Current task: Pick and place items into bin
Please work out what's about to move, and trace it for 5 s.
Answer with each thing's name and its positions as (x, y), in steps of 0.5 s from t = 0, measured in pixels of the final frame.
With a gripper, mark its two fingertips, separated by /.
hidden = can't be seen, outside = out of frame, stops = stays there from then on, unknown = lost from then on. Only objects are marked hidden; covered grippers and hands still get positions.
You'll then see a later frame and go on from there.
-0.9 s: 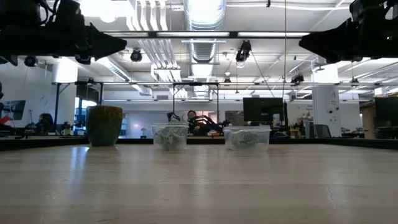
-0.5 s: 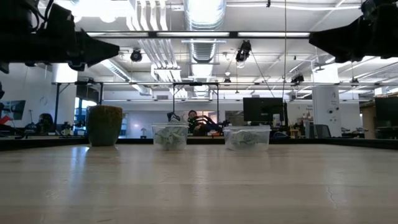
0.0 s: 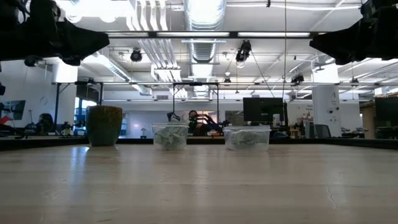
robot's left gripper: (111, 48)/(110, 45) (104, 37)/(104, 33) (105, 37)/(100, 31) (105, 48)/(100, 43) (101, 53)/(94, 49) (97, 61)/(88, 59) stops
robot's right gripper: (312, 41)/(309, 44) (312, 42)/(309, 45) (312, 42)/(309, 45) (312, 47)/(309, 50) (312, 47)/(309, 50) (312, 52)/(309, 55) (322, 48)/(315, 50) stops

